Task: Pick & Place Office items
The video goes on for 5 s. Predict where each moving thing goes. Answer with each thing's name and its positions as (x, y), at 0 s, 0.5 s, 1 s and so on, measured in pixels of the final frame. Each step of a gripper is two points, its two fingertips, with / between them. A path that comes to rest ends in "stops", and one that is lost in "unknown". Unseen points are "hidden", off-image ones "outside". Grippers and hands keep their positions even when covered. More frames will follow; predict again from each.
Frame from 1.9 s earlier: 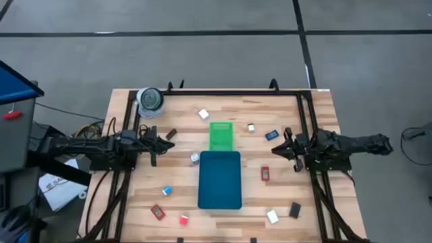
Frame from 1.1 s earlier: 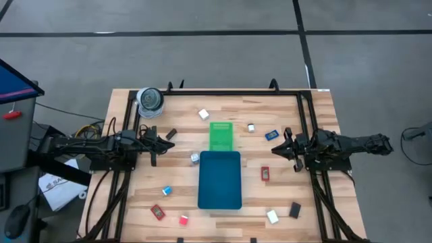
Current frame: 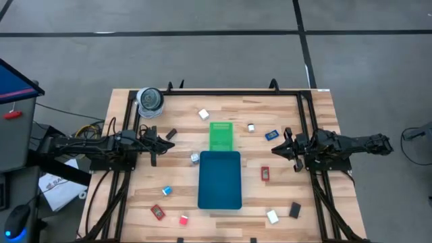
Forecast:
robot's left gripper: (175, 145)/(175, 145) (174, 140)/(174, 140) (173, 141)/(173, 141) (172, 129)/(172, 129) (178, 133)/(178, 133) (177, 131)/(177, 131) (175, 124)/(174, 125) (152, 96)/(146, 103) (161, 89)/(162, 94) (170, 93)/(174, 99) (171, 91)/(175, 100)
robot's right gripper: (272, 151)/(272, 150) (272, 151)/(272, 150) (272, 151)/(272, 150) (288, 137)/(287, 136) (310, 108)/(309, 107) (318, 104)/(317, 103) (294, 100)/(294, 99) (278, 104)/(278, 103) (284, 135)/(286, 134) (274, 163)/(285, 163) (265, 168)/(277, 168)

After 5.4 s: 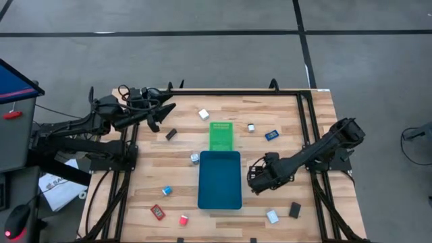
robot's left gripper: (173, 95)/(176, 104) (174, 96)/(176, 104) (173, 95)/(175, 103) (173, 94)/(175, 103) (173, 94)/(175, 103) (173, 95)/(175, 103) (174, 98)/(177, 106) (176, 102)/(179, 111) (178, 107)/(181, 116) stops
robot's right gripper: (261, 174)/(273, 175) (260, 176)/(272, 177) (261, 175)/(272, 176) (261, 178)/(270, 178) (263, 178)/(268, 178) (258, 163)/(264, 162) (240, 138)/(244, 135) (227, 132)/(228, 126) (224, 140)/(224, 135) (221, 134)/(221, 128) (223, 134)/(223, 127)

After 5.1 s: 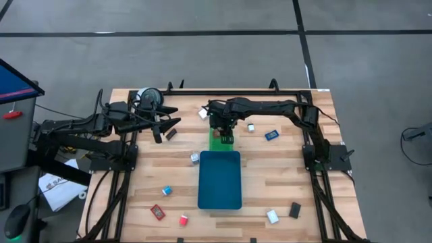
robot's right gripper: (223, 134)/(223, 126) (238, 116)/(243, 109) (265, 120)/(273, 121) (271, 129)/(276, 134) (269, 133)/(274, 138) (268, 131)/(273, 136) (268, 133)/(273, 138) (266, 132)/(271, 138) (267, 131)/(272, 136) (266, 133)/(271, 137) (263, 136)/(267, 139)

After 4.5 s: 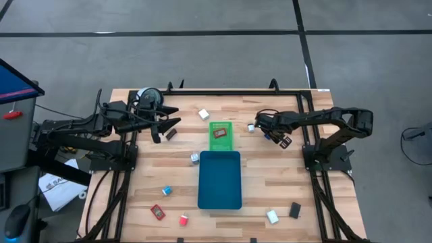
robot's right gripper: (266, 133)/(271, 137) (262, 135)/(267, 139) (261, 134)/(265, 138) (257, 138)/(263, 143) (260, 132)/(268, 140) (261, 132)/(268, 139) (261, 134)/(267, 139) (253, 130)/(256, 133) (229, 120)/(233, 119) (218, 129)/(220, 124) (221, 131)/(221, 126)

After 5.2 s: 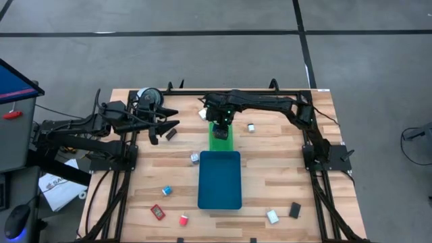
robot's left gripper: (179, 112)/(180, 121) (179, 112)/(180, 121) (179, 112)/(180, 121) (179, 113)/(180, 123) (179, 116)/(180, 126) (180, 118)/(180, 127) (182, 124)/(180, 132) (190, 143)/(188, 152) stops
robot's right gripper: (219, 131)/(220, 126) (218, 131)/(220, 125) (219, 130)/(222, 123) (236, 136)/(244, 132) (257, 174)/(266, 172) (277, 197)/(287, 197) (293, 210)/(302, 208) (295, 217)/(303, 215) (295, 219)/(303, 216) (275, 198)/(283, 196) (262, 173)/(271, 174)

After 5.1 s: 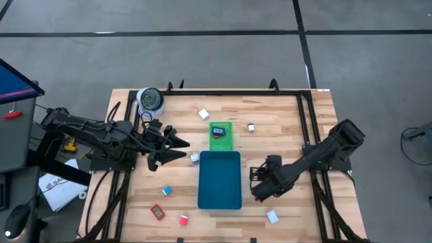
black eraser: hidden hidden hidden hidden (256, 151) (246, 146) (233, 141) (220, 134) (219, 130) stops
robot's left gripper: (190, 145)/(186, 154) (189, 143)/(185, 152) (188, 142)/(183, 150) (187, 141)/(182, 148) (190, 142)/(187, 149) (192, 130)/(192, 138) (189, 116)/(192, 123) (186, 112)/(190, 117) stops
robot's right gripper: (263, 172)/(271, 173) (263, 168)/(273, 170) (265, 171)/(275, 172) (268, 170)/(274, 171) (254, 161)/(260, 160) (245, 143)/(249, 138) (232, 144)/(233, 138) (221, 137)/(221, 131) (221, 129)/(221, 124) stops

